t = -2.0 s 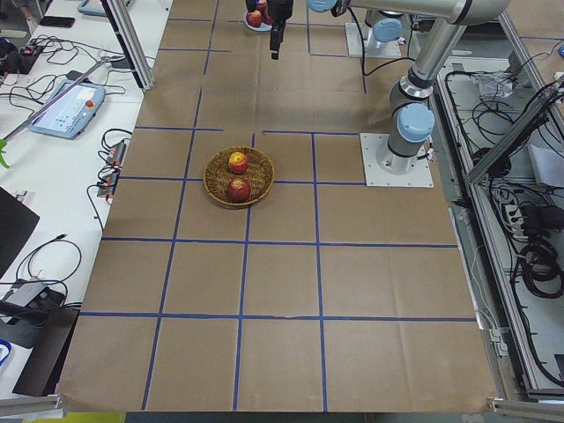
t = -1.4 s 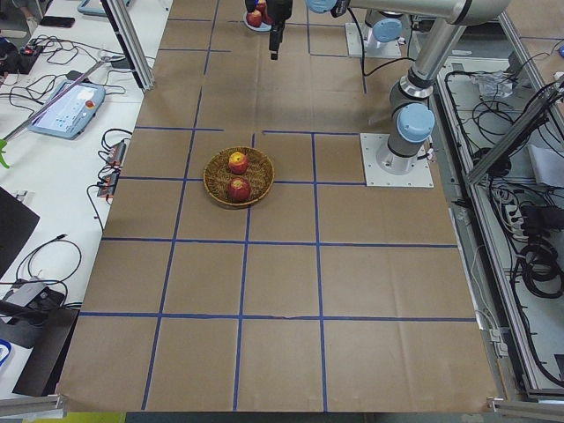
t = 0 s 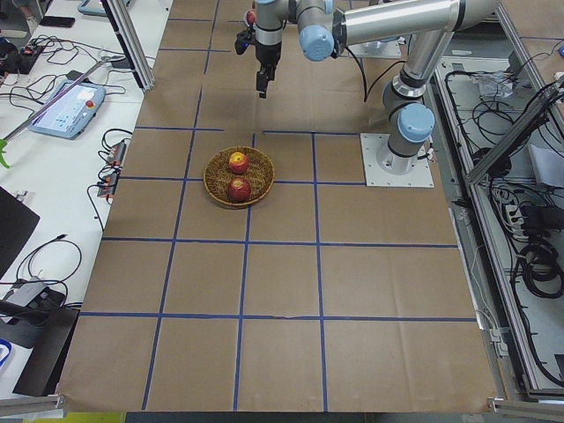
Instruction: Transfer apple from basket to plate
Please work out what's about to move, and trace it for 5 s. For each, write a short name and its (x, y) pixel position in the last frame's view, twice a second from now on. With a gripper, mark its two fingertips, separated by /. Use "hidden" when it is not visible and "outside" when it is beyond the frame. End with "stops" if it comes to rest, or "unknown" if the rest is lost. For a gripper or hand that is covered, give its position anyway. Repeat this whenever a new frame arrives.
red-yellow apple: (238, 163) (238, 163) (238, 163) (238, 163) (238, 163) (238, 147) (238, 125) (241, 102) (248, 79) (252, 78) (256, 83)
robot's left gripper: (263, 98)/(270, 82) (246, 141)/(256, 125) (231, 158)/(244, 143) (229, 172)/(241, 155) (233, 175)/(244, 158) (236, 172)/(244, 160) (235, 149)/(240, 139) (238, 99)/(240, 90) (245, 82)/(247, 75) (252, 86)/(254, 79) (255, 90)/(257, 83)

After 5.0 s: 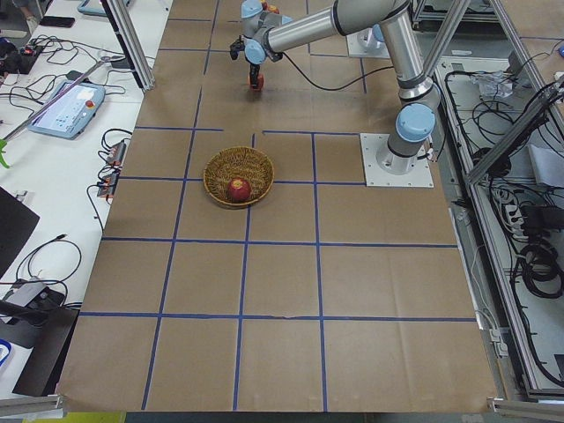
red-yellow apple: (256, 83) (256, 83) (256, 83) (256, 83) (256, 83) (256, 83) (256, 83) (256, 83) (256, 83) (254, 67) (251, 35)
robot's left gripper: (255, 90)/(256, 83) (255, 91)/(257, 83) (253, 83)/(255, 70) (258, 60)/(262, 46) (286, 48)/(290, 33) (292, 52)/(296, 36) stops
robot's right gripper: outside outside outside outside outside (268, 9)/outside (255, 57)/(258, 44) (252, 84)/(255, 71) (256, 93)/(258, 80) (255, 91)/(257, 82) (249, 63)/(251, 55)

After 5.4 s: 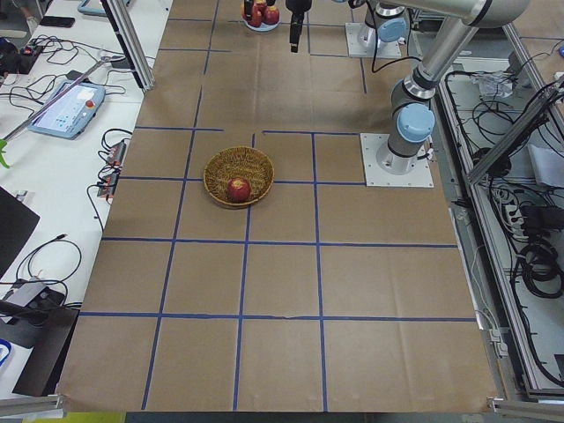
red-yellow apple: (248, 11) hidden hidden hidden hidden (260, 4) stops
robot's right gripper: (250, 23)/(252, 15) outside outside (258, 5)/outside (260, 8)/(258, 1) (262, 10)/(261, 3) (263, 9)/(262, 2) (264, 0)/outside outside outside outside

